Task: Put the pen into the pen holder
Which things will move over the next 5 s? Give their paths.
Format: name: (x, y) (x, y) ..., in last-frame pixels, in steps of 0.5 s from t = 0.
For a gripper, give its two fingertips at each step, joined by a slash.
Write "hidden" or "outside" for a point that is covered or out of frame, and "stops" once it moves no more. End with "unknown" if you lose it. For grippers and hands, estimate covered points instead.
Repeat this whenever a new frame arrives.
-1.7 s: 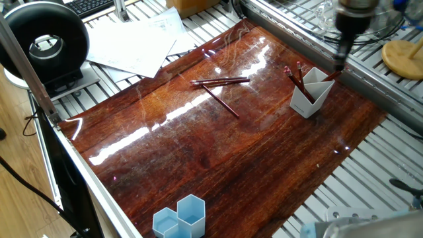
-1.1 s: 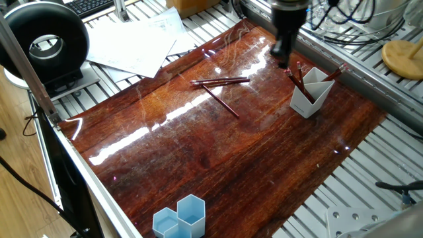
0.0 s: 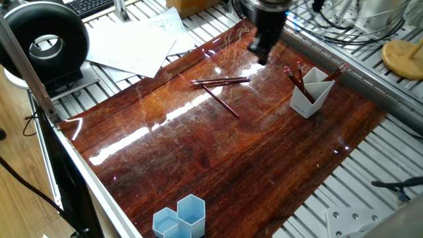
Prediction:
gripper: (263, 64)/(264, 64) (244, 59)/(244, 59) (246, 58)/(246, 58) (237, 59)/(237, 59) (207, 53)/(207, 52) (203, 53)/(203, 53) (203, 51)/(203, 51) (193, 48)/(193, 48) (200, 49)/(200, 49) (204, 56)/(204, 56) (209, 71)/(209, 71)

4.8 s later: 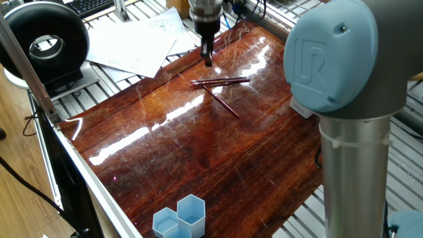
red pencil with eraser: (221, 82) (221, 82) (221, 82) (221, 83) (219, 92) (217, 102) (220, 109) (224, 114) (229, 119) (235, 127) (239, 131)
gripper: (208, 66)/(208, 66) (208, 77)/(208, 76) (208, 80)/(208, 80) (206, 83)/(206, 83) (205, 87)/(205, 87) (205, 88)/(205, 88) (208, 88)/(208, 88) (208, 86)/(210, 82) (201, 86)/(205, 77) (197, 88)/(200, 78) (195, 89)/(199, 77)

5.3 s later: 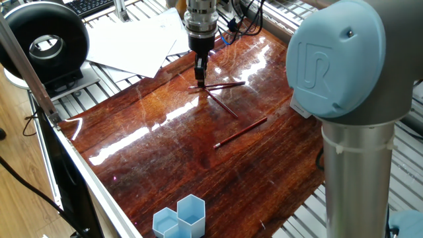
gripper: (199, 87)/(202, 76) (216, 80)/(217, 67) (240, 72)/(239, 58) (244, 69)/(242, 56) (244, 68)/(242, 55) (240, 70)/(239, 57) (223, 77)/(224, 63) (210, 82)/(212, 70) (208, 83)/(209, 73) (211, 86)/(212, 76) (215, 89)/(215, 79)

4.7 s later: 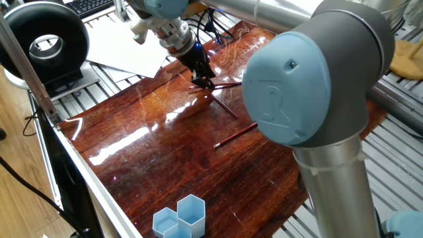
red pencil with eraser: (217, 85) (217, 85) (217, 85) (217, 85) (217, 86) (221, 81) (229, 62) (236, 43) (237, 37) (254, 28) (269, 24)
gripper: (212, 88)/(213, 77) (215, 89)/(215, 79) (216, 90)/(216, 80) (216, 91)/(216, 82) (215, 89)/(215, 87) (216, 85)/(216, 85) (222, 66)/(222, 65) (235, 42)/(236, 41) (228, 37)/(229, 37) (233, 30)/(233, 30) (267, 26)/(267, 25)

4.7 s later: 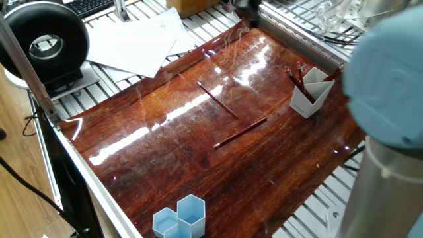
red pencil with eraser: (260, 25) (274, 24) (285, 26) (296, 32) (295, 35) (292, 40) (292, 47) (292, 51) (297, 50) (301, 48) (304, 48)
gripper: (252, 27)/(253, 27) (273, 25)/(273, 25) (278, 23)/(278, 23) (291, 30)/(291, 30) (294, 34)/(294, 34) (286, 36)/(286, 36) (286, 45)/(286, 45) (290, 51)/(290, 51) (294, 54)/(294, 53) (297, 48)/(297, 47) (301, 47)/(301, 47)

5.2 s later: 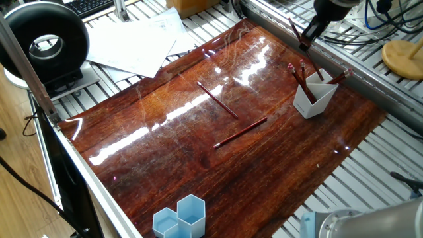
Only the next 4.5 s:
red pencil with eraser: (306, 49) (314, 55) (317, 61) (317, 65) (313, 66) (311, 68) (310, 68) (309, 69) (309, 71) (309, 74)
gripper: (302, 49)/(302, 48) (307, 52)/(308, 52) (315, 62)/(316, 62) (314, 64)/(314, 64) (310, 66)/(310, 65) (307, 67)/(307, 67) (306, 67)/(306, 67) (306, 68)/(306, 68) (307, 71)/(307, 71) (307, 73)/(307, 73)

